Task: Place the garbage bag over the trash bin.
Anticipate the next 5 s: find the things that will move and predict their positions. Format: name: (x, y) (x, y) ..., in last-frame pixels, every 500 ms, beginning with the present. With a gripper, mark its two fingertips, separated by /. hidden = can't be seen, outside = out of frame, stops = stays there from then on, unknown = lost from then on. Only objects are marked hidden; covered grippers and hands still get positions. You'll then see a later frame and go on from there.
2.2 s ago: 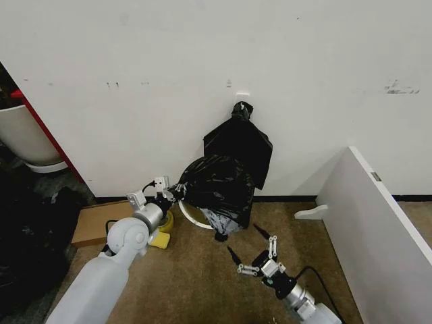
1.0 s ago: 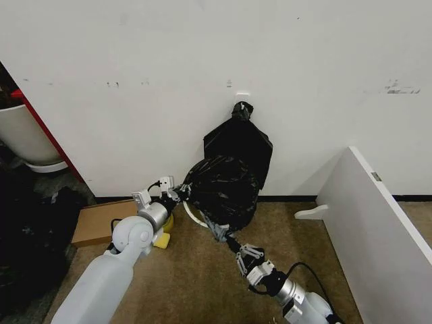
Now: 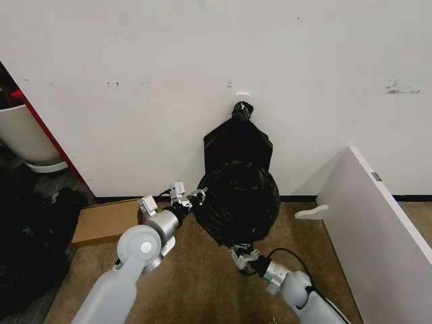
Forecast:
black garbage bag: (238, 204) (233, 200) (228, 197) (232, 207) (232, 202) (236, 205) (241, 207) (243, 210) (241, 208) (238, 204) (244, 205)
white trash bin: (237, 206) (232, 203) (227, 201) (231, 207) (231, 205) (235, 206) (240, 207) (241, 208) (240, 206) (237, 203) (242, 203)
robot's left gripper: (209, 186)/(209, 186) (204, 181)/(204, 181) (198, 181)/(199, 180) (204, 191)/(205, 191) (202, 184)/(203, 184) (207, 184)/(208, 184) (213, 186)/(214, 186) (215, 187)/(216, 187) (210, 180)/(211, 180) (210, 180)/(211, 180) (215, 179)/(216, 180)
robot's right gripper: (224, 236)/(224, 236) (234, 235)/(232, 239) (254, 241)/(246, 263) (265, 195)/(245, 215) (247, 202)/(235, 205) (243, 209)/(242, 209) (239, 203)/(239, 203) (240, 188)/(239, 188) (247, 195)/(247, 195) (235, 199)/(235, 199) (236, 204)/(236, 204)

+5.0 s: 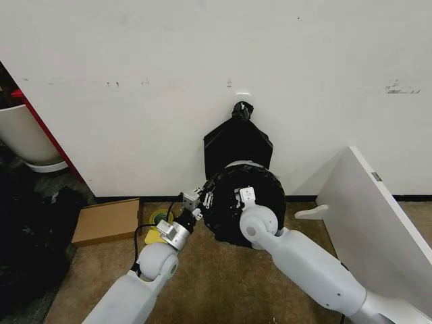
black garbage bag: (244, 205) (244, 209) (247, 209) (240, 205) (235, 202) (230, 200) (224, 197) (219, 196) (222, 197) (221, 192) (221, 192)
white trash bin: (242, 203) (242, 204) (244, 203) (238, 202) (234, 201) (229, 199) (225, 198) stops
robot's left gripper: (215, 179)/(216, 180) (214, 180)/(215, 181) (217, 180)/(217, 180) (210, 179)/(211, 179) (214, 182)/(215, 182) (203, 179)/(204, 179) (196, 177)/(197, 177) (192, 184)/(192, 184) (193, 183)/(194, 183) stops
robot's right gripper: (236, 204)/(236, 204) (235, 196)/(235, 196) (241, 205)/(241, 205) (229, 190)/(229, 190) (237, 182)/(237, 182) (235, 187)/(234, 187) (242, 182)/(238, 183) (252, 216)/(235, 214) (252, 224)/(239, 220) (251, 224)/(250, 224) (250, 225)/(250, 224)

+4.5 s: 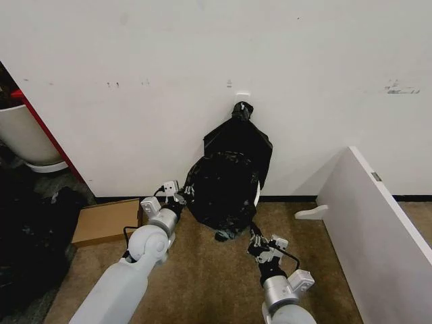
robot's left gripper: (194, 181)/(194, 181) (195, 181)/(196, 181) (192, 179)/(193, 179) (192, 179)/(193, 179) (194, 179)/(194, 179) (194, 179)/(195, 179) (195, 178)/(196, 178) (197, 180)/(198, 180) (200, 187)/(201, 187) (194, 181)/(194, 181) (196, 185)/(197, 185)
robot's right gripper: (251, 224)/(250, 224) (250, 225)/(250, 224) (242, 230)/(237, 231) (248, 229)/(242, 230) (243, 235)/(233, 237) (242, 233)/(233, 234) (244, 230)/(240, 229) (243, 229)/(243, 229) (261, 216)/(259, 216) (267, 235)/(256, 245) (292, 205)/(267, 216)

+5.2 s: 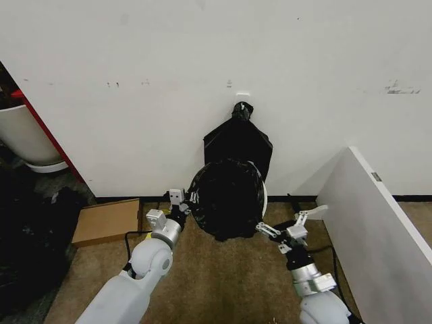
black garbage bag: (227, 199) (227, 198) (228, 197) (229, 197) (230, 196) (228, 194) (232, 212) (237, 235) (237, 245) (234, 248) (233, 248)
white trash bin: (229, 200) (230, 200) (230, 199) (230, 198) (229, 198) (228, 197) (232, 215) (237, 237) (236, 247) (234, 250) (233, 250)
robot's left gripper: (198, 184)/(199, 184) (200, 181)/(200, 181) (199, 181)/(200, 181) (199, 182)/(199, 182) (197, 181)/(198, 181) (195, 174)/(196, 174) (196, 181)/(196, 181) (209, 214)/(210, 214) (208, 227)/(209, 227) (201, 231)/(211, 230) (182, 231)/(205, 231)
robot's right gripper: (287, 197)/(259, 206) (275, 200)/(247, 208) (266, 198)/(254, 201) (264, 199)/(264, 199) (271, 191)/(271, 191) (264, 193)/(264, 193) (294, 183)/(281, 181) (301, 174)/(269, 176) (297, 179)/(265, 182) stops

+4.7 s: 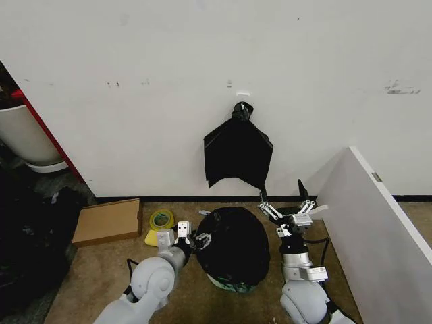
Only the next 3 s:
robot's left gripper: (196, 233)/(212, 232) (179, 226)/(202, 227) (178, 228)/(201, 230) (170, 183)/(199, 191) (126, 178)/(159, 177) (133, 176)/(164, 176) (132, 180)/(162, 179)
robot's right gripper: (296, 181)/(264, 183) (297, 183)/(265, 184) (303, 187)/(271, 187) (308, 188)/(275, 188) (322, 188)/(290, 190) (334, 189)/(300, 189) (330, 184)/(297, 185)

